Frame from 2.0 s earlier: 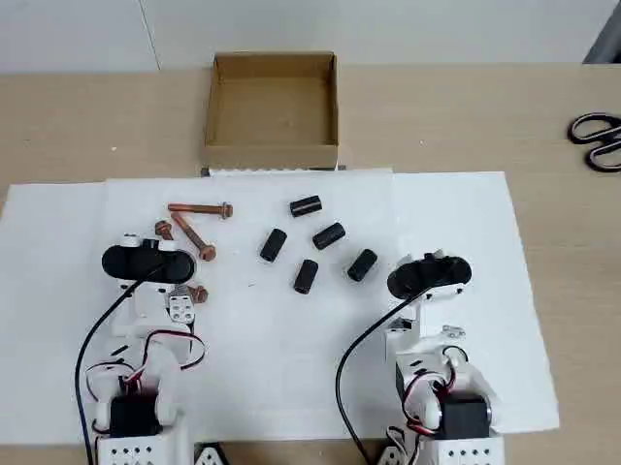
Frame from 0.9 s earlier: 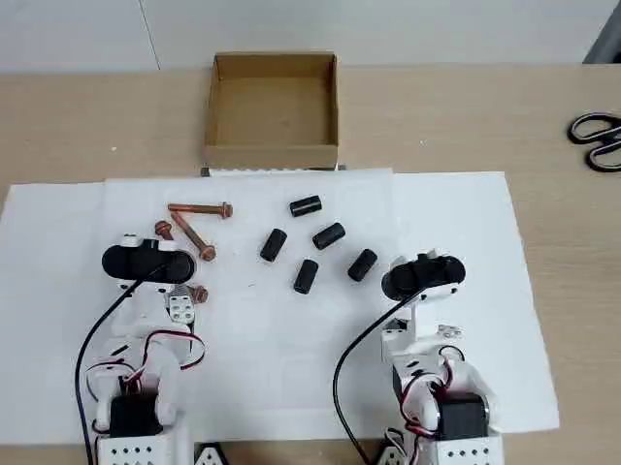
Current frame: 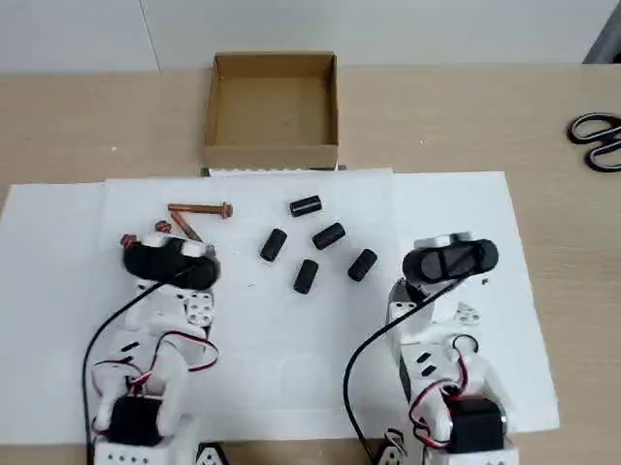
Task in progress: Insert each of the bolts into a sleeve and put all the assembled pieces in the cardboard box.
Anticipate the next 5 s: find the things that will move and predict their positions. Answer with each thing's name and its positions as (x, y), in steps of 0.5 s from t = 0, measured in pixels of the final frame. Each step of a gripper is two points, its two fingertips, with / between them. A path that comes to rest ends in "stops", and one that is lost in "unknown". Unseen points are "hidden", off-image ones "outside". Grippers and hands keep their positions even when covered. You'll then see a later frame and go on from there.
black cylindrical sleeve: (362, 264) (362, 264) (362, 264) (362, 264) (362, 264) (362, 265) (364, 263) (366, 252) (394, 258) (425, 262) (434, 262)
left gripper: (186, 287)/(197, 290) (172, 264)/(183, 265) (167, 250)/(179, 252) (155, 240)/(167, 240) (150, 235)/(162, 235) (152, 238)/(163, 238) (154, 242)/(166, 242) (147, 232)/(159, 232) (137, 230)/(146, 237) (140, 256)/(147, 279) (155, 269)/(162, 306)
right gripper: (414, 277)/(402, 280) (420, 244)/(406, 240) (394, 254)/(372, 241) (379, 242)/(354, 225) (368, 250)/(336, 231) (372, 269)/(336, 252) (373, 267)/(353, 256) (376, 255)/(357, 244) (403, 260)/(384, 249) (435, 263)/(415, 252) (443, 263)/(424, 252)

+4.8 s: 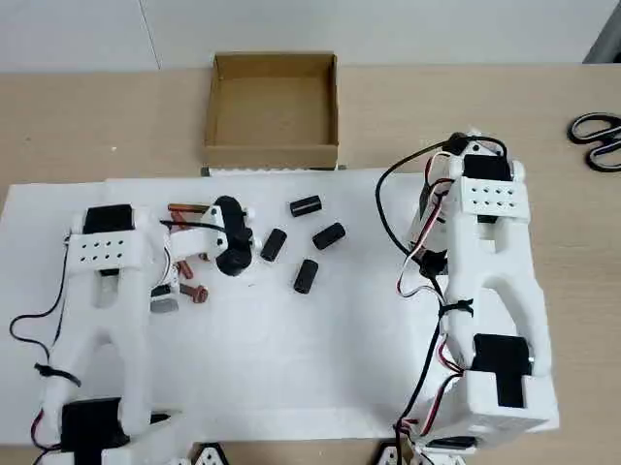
black cylindrical sleeve: (434, 262) (434, 262) (434, 262) (434, 262) (434, 262) (434, 262) (430, 258) (408, 249) (376, 274) (345, 299) (310, 324)
copper-coloured bolt: (177, 287) (177, 287) (177, 287) (177, 287) (176, 288) (175, 289) (174, 276) (175, 242) (196, 253) (218, 264) (247, 281)
left gripper: (148, 270)/(156, 306) (164, 268)/(171, 306) (178, 266)/(184, 307) (180, 269)/(186, 311) (174, 268)/(179, 306) (178, 280)/(182, 306) (179, 270)/(180, 283) (184, 236)/(186, 247) (197, 246)/(205, 249) (210, 255)/(223, 250) (233, 271)/(250, 262)
right gripper: (443, 263)/(424, 252) (443, 263)/(424, 252) (443, 263)/(424, 252) (443, 263)/(424, 252) (443, 263)/(424, 252) (443, 263)/(424, 252) (440, 259)/(420, 248) (419, 248)/(395, 240) (386, 271)/(363, 270) (354, 294)/(331, 301) (320, 317)/(299, 331)

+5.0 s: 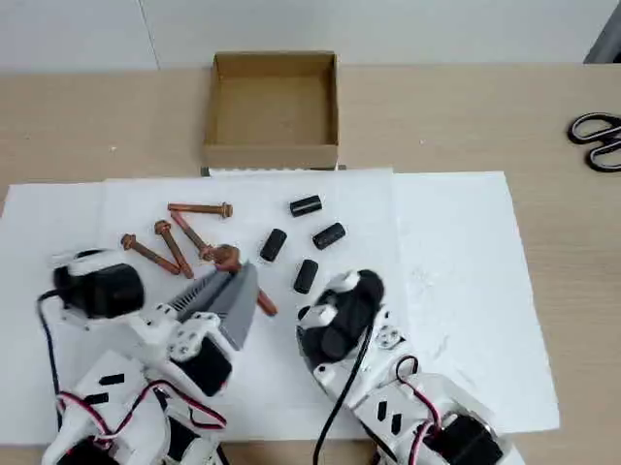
black cylindrical sleeve: (310, 324) (299, 334) (301, 332) (301, 332) hidden hidden hidden hidden hidden hidden hidden
copper-coloured bolt: (247, 281) (262, 292) (271, 298) (274, 298) (278, 298) (287, 311) (293, 333) (307, 339) (336, 309) hidden hidden
left gripper: (233, 271)/(250, 262) (247, 279)/(267, 270) (257, 285)/(277, 278) (260, 282)/(280, 275) (265, 281)/(285, 275) (273, 294)/(293, 290) (275, 318)/(296, 315) (270, 317)/(300, 339) (234, 294)/(248, 301) (197, 283)/(208, 285) (183, 276)/(194, 277)
right gripper: (320, 317)/(299, 331) (310, 326)/(289, 342) (310, 325)/(289, 341) (310, 325)/(289, 341) (310, 326)/(289, 342) (311, 326)/(289, 342) (309, 327)/(287, 343) (314, 326)/(293, 342) (337, 297)/(314, 310) (348, 234)/(325, 245) (337, 155)/(313, 163)

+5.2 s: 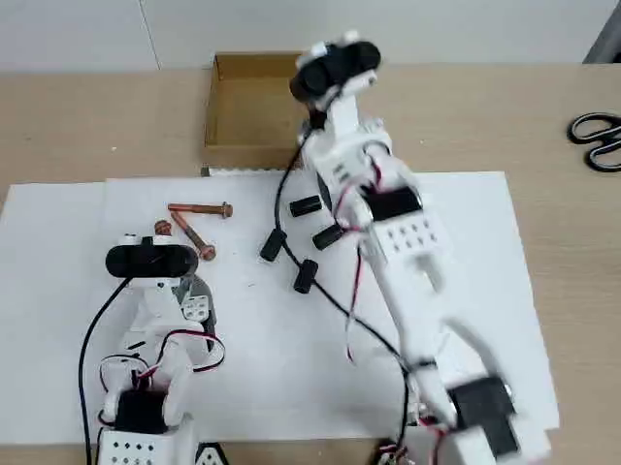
black cylindrical sleeve: (274, 245) (274, 245) (274, 245) (274, 245) (274, 245) (274, 245) (274, 245) (274, 245) (274, 246) (276, 239) (338, 215)
left gripper: (183, 273)/(195, 275) (183, 273)/(195, 275) (183, 273)/(195, 275) (183, 273)/(195, 275) (183, 273)/(195, 275) (183, 273)/(195, 275) (183, 273)/(195, 275) (183, 273)/(195, 275) (183, 273)/(195, 275) (178, 272)/(190, 273) (153, 264)/(166, 263)
right gripper: (327, 121)/(304, 129) (328, 88)/(306, 95) (330, 95)/(307, 100) (327, 112)/(294, 115) (309, 151)/(274, 148) (293, 189)/(260, 180) (283, 219)/(250, 206) (279, 243)/(245, 227) (283, 247)/(257, 237) (286, 237)/(265, 231) (349, 211)/(326, 205)

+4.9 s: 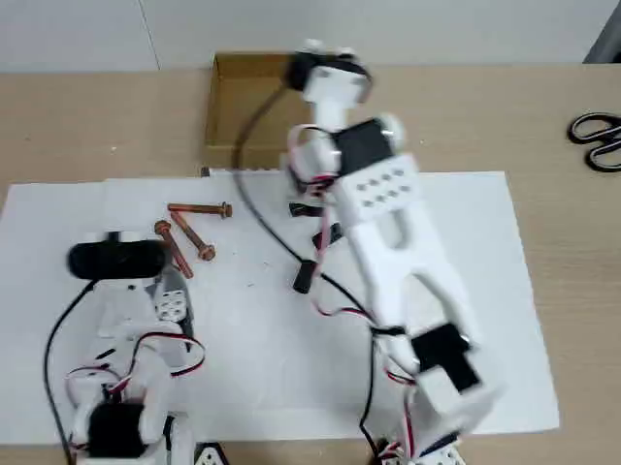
black cylindrical sleeve: (313, 201) (437, 270) hidden hidden hidden hidden hidden hidden (427, 309) hidden hidden
copper-coloured bolt: hidden (149, 254) (149, 254) (149, 254) (149, 254) (149, 254) (149, 254) (148, 251) (157, 223) (173, 199) (213, 254)
left gripper: (158, 265)/(171, 264) (131, 260)/(145, 255) (125, 251)/(146, 237) (121, 245)/(148, 224) (117, 249)/(144, 228) (118, 247)/(142, 226) (130, 252)/(147, 235) (134, 250)/(146, 238) (144, 217)/(156, 207) (156, 182)/(174, 174) (197, 238)/(215, 230)
right gripper: (324, 197)/(301, 192) (448, 270)/(427, 257) (470, 304)/(452, 288) (486, 333)/(470, 316) (483, 336)/(467, 319) (483, 336)/(467, 319) (483, 336)/(467, 319) (474, 333)/(453, 320) (450, 314)/(426, 311) (408, 288)/(384, 294) (306, 319)/(285, 332)

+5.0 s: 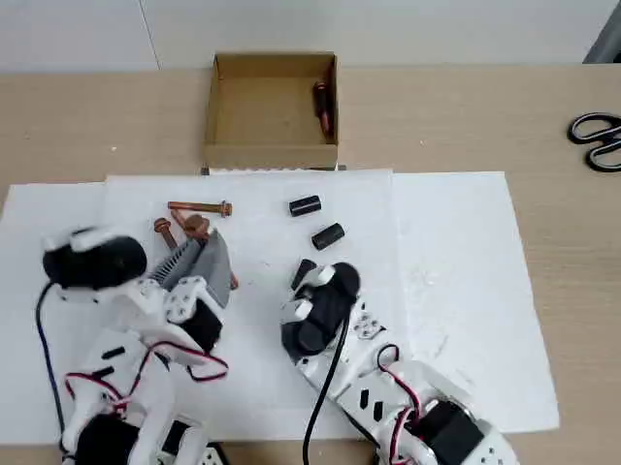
copper-coloured bolt: (213, 254) (236, 268) (249, 276) (252, 277) (251, 276) (260, 283) (260, 288) (257, 287) (266, 292) (273, 295) (273, 289)
left gripper: (197, 238)/(215, 230) (220, 253)/(240, 243) (234, 259)/(254, 250) (237, 260)/(257, 252) (235, 259)/(255, 251) (245, 268)/(265, 260) (245, 276)/(264, 268) (240, 279)/(259, 268) (248, 283)/(268, 275) (252, 283)/(277, 279) (241, 268)/(281, 273)
right gripper: (306, 319)/(285, 332) (287, 314)/(267, 329) (288, 313)/(267, 328) (287, 311)/(266, 326) (287, 309)/(266, 324) (288, 308)/(268, 324) (287, 309)/(267, 325) (289, 309)/(269, 325) (290, 307)/(269, 323) (291, 304)/(271, 321) (296, 301)/(276, 318)

